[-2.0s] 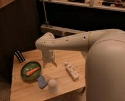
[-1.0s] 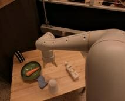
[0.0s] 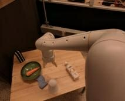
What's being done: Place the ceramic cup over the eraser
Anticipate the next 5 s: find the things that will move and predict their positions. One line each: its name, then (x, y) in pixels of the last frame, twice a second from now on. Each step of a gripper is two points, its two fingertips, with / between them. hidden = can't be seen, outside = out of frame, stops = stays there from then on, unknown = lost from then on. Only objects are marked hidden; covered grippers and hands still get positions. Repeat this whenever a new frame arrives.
white ceramic cup: (53, 86) (53, 86) (53, 86) (53, 86) (53, 86) (53, 86) (53, 86) (51, 80) (47, 71) (39, 57) (29, 47)
robot's right gripper: (44, 66)/(56, 65) (46, 69)/(59, 68) (44, 78)/(58, 76) (45, 82)/(58, 80) (46, 84)/(59, 82) (46, 85)/(58, 82) (48, 85)/(56, 83) (51, 82)/(52, 82) (48, 70)/(49, 70) (38, 53)/(39, 53) (30, 44)/(31, 43)

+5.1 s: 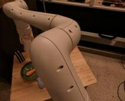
white ceramic cup: (28, 45) (25, 43) (25, 44) (23, 44) (20, 46) (19, 45) (18, 44) (16, 46) (16, 48) (17, 49) (18, 48)
robot's right gripper: (29, 42)/(30, 42) (26, 40)/(27, 40) (26, 40)/(27, 40) (23, 42)/(24, 41) (20, 43)/(21, 43) (20, 42)/(21, 42) (19, 41)/(20, 41) (17, 42)/(18, 42) (17, 45)/(18, 45) (18, 46)/(19, 46) (19, 45)/(20, 45)

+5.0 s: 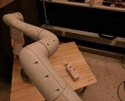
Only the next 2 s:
robot's right gripper: (19, 45)/(20, 45) (18, 45)/(19, 45) (16, 46)/(19, 45) (12, 48)/(23, 45) (11, 48)/(24, 44)

